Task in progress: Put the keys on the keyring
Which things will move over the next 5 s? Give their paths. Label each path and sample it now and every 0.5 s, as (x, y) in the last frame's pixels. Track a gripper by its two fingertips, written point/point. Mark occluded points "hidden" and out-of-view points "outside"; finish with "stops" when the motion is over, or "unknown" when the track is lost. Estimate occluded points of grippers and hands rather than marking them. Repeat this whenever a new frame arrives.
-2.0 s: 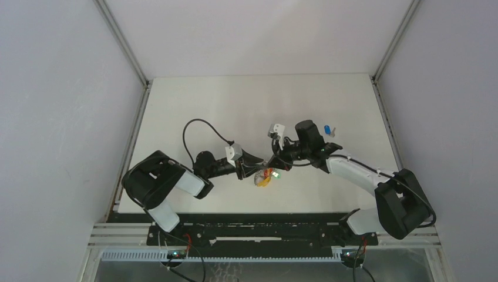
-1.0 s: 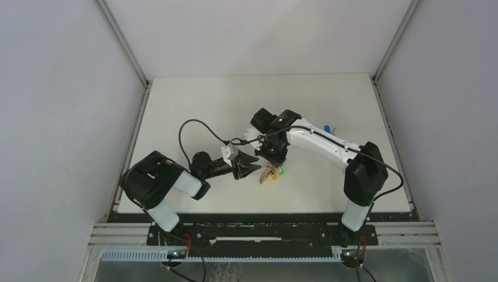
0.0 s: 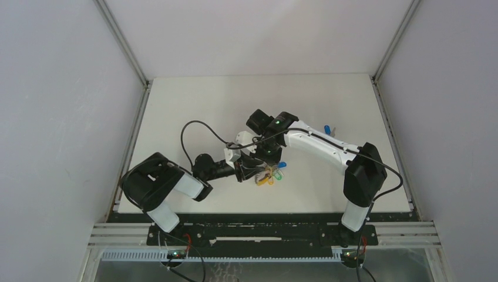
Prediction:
robot's left gripper: (263, 162)/(265, 167) (240, 161)/(244, 165) (237, 161)/(242, 165) (235, 163)/(239, 165) (233, 162)/(238, 164) (233, 163)/(237, 165) (234, 163)/(238, 165) (234, 164)/(238, 165) (235, 163)/(239, 165) (237, 163)/(241, 165) (247, 158)/(251, 161)
robot's right gripper: (270, 165)/(271, 165) (260, 170)/(260, 170) (256, 170)/(257, 168) (259, 176)/(261, 173) (250, 177)/(252, 173) (251, 176)/(253, 172) (253, 177)/(256, 172) (257, 178)/(260, 173) (258, 179)/(262, 172) (261, 173)/(263, 170) (268, 169)/(268, 168)

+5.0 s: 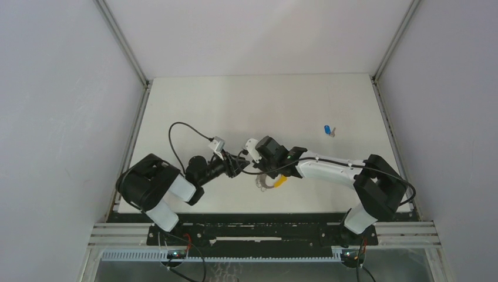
keyring with colored tagged keys: (271, 178) (274, 176) (276, 176) (277, 176) (277, 176) (279, 176) (278, 176) (278, 177) (270, 166) (267, 161) (267, 161)
robot's left gripper: (245, 158)/(249, 161) (257, 164)/(260, 168) (263, 167)/(265, 171) (265, 168)/(267, 171) (267, 169)/(268, 170) (269, 170)/(269, 170) (269, 168)/(269, 168) (268, 169)/(268, 169) (256, 154)/(257, 155) (225, 141)/(242, 146) (182, 144)/(201, 142)
robot's right gripper: (268, 169)/(268, 169) (272, 167)/(272, 167) (273, 167)/(273, 167) (273, 168)/(273, 168) (272, 168)/(273, 168) (275, 168)/(275, 168) (280, 169)/(280, 169) (280, 173)/(281, 172) (288, 158)/(300, 151) (309, 149)/(334, 146) (339, 151)/(366, 152)

